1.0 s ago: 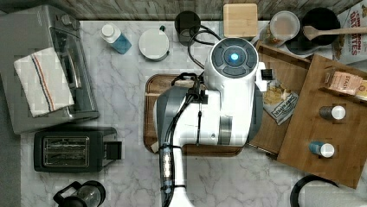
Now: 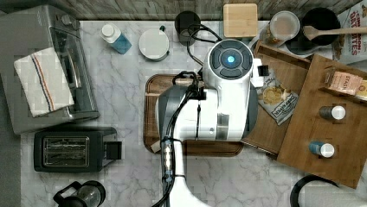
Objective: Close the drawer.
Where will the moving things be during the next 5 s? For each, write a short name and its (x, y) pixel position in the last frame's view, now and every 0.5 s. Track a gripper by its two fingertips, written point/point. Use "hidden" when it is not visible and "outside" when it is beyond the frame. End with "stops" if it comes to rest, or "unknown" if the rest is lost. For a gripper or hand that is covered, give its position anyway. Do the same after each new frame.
wooden drawer: (274, 101) (274, 101) (274, 101) (274, 101) (274, 101) (281, 103) (299, 110) (317, 117) (323, 119) stops
gripper: (220, 87)/(215, 84) (213, 77)/(209, 75) (210, 75)/(206, 73) (211, 83)/(207, 82) (217, 81)/(213, 80) (227, 84)/(223, 83) (244, 88)/(239, 88) (273, 91)/(268, 91) (278, 96)/(273, 95) stops

